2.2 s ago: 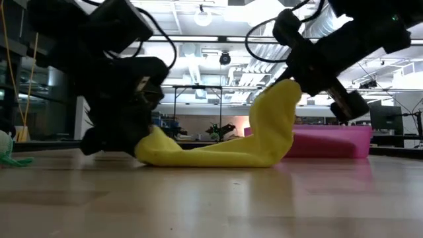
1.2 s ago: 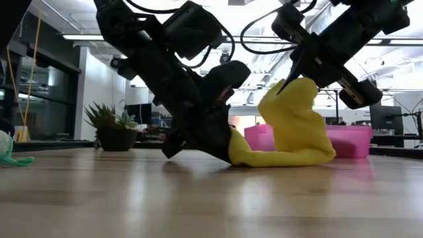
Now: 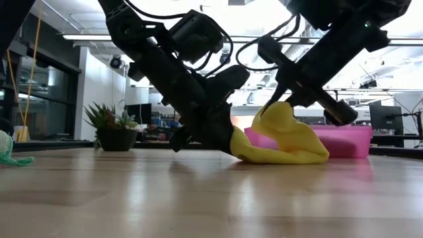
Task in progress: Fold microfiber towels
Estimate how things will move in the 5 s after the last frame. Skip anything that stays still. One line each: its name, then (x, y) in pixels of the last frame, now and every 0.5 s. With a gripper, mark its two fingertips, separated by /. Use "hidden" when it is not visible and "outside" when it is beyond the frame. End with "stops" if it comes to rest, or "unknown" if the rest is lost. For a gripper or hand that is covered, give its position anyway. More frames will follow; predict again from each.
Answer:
yellow microfiber towel: (283, 140) (282, 142) (283, 145) (283, 144) (281, 144) (280, 146) (279, 147) (276, 147) (275, 147) stops
robot's left gripper: (241, 155)/(241, 155) (241, 154)/(241, 154) (241, 155)/(241, 155) (239, 152)/(239, 152) (231, 121)/(231, 121) (258, 101)/(258, 101) (275, 112)/(275, 112) (253, 134)/(253, 134) (249, 99)/(249, 99) (255, 136)/(255, 136) (253, 139)/(253, 139)
robot's right gripper: (262, 118)/(262, 118) (257, 118)/(260, 122) (246, 99)/(263, 119) (267, 72)/(281, 90) (271, 60)/(280, 77) (309, 123)/(310, 124) (311, 144)/(311, 144) (308, 157)/(308, 157) stops

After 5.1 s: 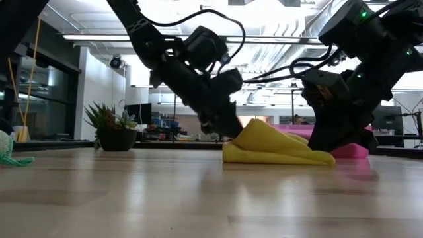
yellow microfiber towel: (273, 145) (272, 146) (272, 146) (272, 147) (273, 149) (274, 151) (269, 150) (268, 150) (266, 150) stops
robot's left gripper: (249, 142)/(249, 142) (232, 123)/(232, 123) (262, 120)/(262, 120) (263, 124)/(263, 124) (261, 134)/(261, 134) (227, 165)/(227, 165) (225, 127)/(225, 127) (240, 132)/(240, 132) (248, 132)/(248, 132) (226, 149)/(226, 149) (229, 116)/(229, 116)
robot's right gripper: (307, 158)/(307, 158) (308, 159)/(308, 159) (307, 158)/(307, 158) (308, 158)/(308, 158) (308, 158)/(308, 158) (308, 154)/(308, 154) (304, 125)/(304, 125) (302, 151)/(302, 151) (302, 158)/(302, 158) stops

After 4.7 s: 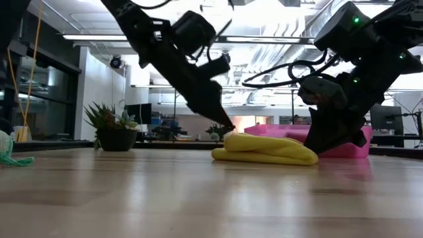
robot's left gripper: (230, 127)/(230, 127) (224, 146)/(224, 146) (250, 135)/(250, 135) (231, 147)/(231, 147) (228, 120)/(228, 120) (251, 133)/(251, 133) (247, 151)/(247, 151) (247, 148)/(247, 148) (250, 130)/(250, 130) (244, 160)/(244, 160) (245, 157)/(245, 157)
robot's right gripper: (303, 159)/(303, 159) (303, 158)/(303, 158) (302, 158)/(302, 158) (302, 158)/(302, 158) (295, 128)/(295, 128) (276, 128)/(276, 128) (269, 139)/(269, 139) (265, 140)/(265, 140) (263, 121)/(263, 121) (264, 124)/(264, 124) (262, 137)/(262, 137)

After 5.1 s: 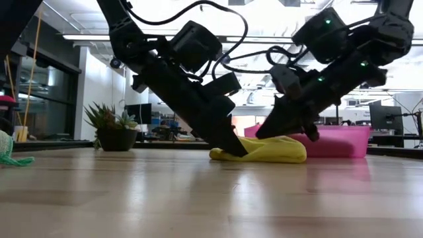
yellow microfiber towel: (259, 150) (258, 150) (257, 149) (256, 149) (256, 149) (256, 149) (255, 149) (251, 148) (256, 141) (277, 120) (285, 101)
robot's left gripper: (245, 157)/(245, 157) (244, 158)/(244, 158) (244, 157)/(244, 157) (244, 107)/(244, 107) (218, 62)/(218, 62) (223, 44)/(223, 44) (217, 51)/(217, 51) (216, 51)/(216, 51) (216, 43)/(216, 43) (204, 6)/(204, 6) (203, 6)/(203, 6)
robot's right gripper: (257, 137)/(257, 137) (252, 144)/(252, 144) (258, 111)/(258, 111) (312, 93)/(312, 93) (330, 109)/(340, 121) (310, 132)/(334, 155) (279, 142)/(303, 163) (273, 151)/(295, 168) (290, 155)/(291, 156) (300, 94)/(300, 94) (305, 43)/(305, 43)

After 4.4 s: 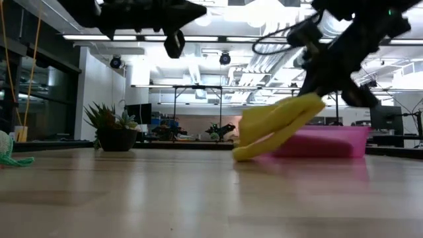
yellow microfiber towel: (275, 124) (284, 105) (292, 86) (273, 108) (287, 124) (293, 128) (295, 129) (297, 131) stops
robot's left gripper: (206, 12)/(206, 12) (203, 6)/(203, 6) (204, 6)/(204, 6) (205, 9)/(205, 9) (206, 13)/(206, 13) (206, 16)/(206, 16) (205, 22)/(205, 22) (203, 22)/(203, 22) (203, 22)/(203, 22) (166, 9)/(166, 9) outside
robot's right gripper: (297, 106)/(297, 106) (303, 46)/(303, 46) (303, 62)/(303, 62) (279, 88)/(279, 88) (301, 118)/(301, 118) (308, 120)/(310, 121) (304, 108)/(316, 110) (289, 120)/(290, 121) (275, 129)/(276, 130) (284, 91)/(284, 91) (276, 39)/(277, 39)

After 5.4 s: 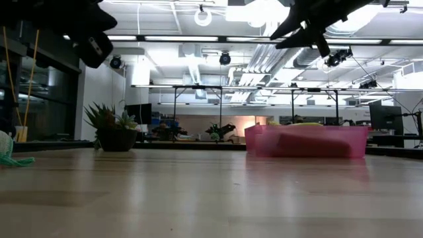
green microfiber towel: (7, 152) (7, 152) (7, 152) (8, 157) (7, 151) (34, 109) (69, 95) (97, 112) (124, 129) (132, 139) (126, 146)
pink microfiber towel: hidden hidden hidden hidden (5, 163) (30, 161) (46, 160) (43, 160) (40, 160) hidden hidden
robot's left gripper: (115, 24)/(115, 24) (116, 54)/(108, 43) (97, 106)/(83, 93) (40, 155)/(29, 154) (7, 175)/outside (127, 80)/(127, 80) outside outside (105, 73)/(105, 73) (95, 97)/(95, 97) (11, 111)/(6, 109)
robot's right gripper: (271, 40)/(276, 47) (268, 41)/(276, 51) (270, 46)/(278, 55) (278, 59)/(286, 66) (280, 61)/(288, 68) (280, 61)/(288, 68) (277, 61)/(286, 69) (261, 69)/(270, 77) (261, 66)/(269, 75) (240, 59)/(246, 70) (233, 68)/(237, 81)

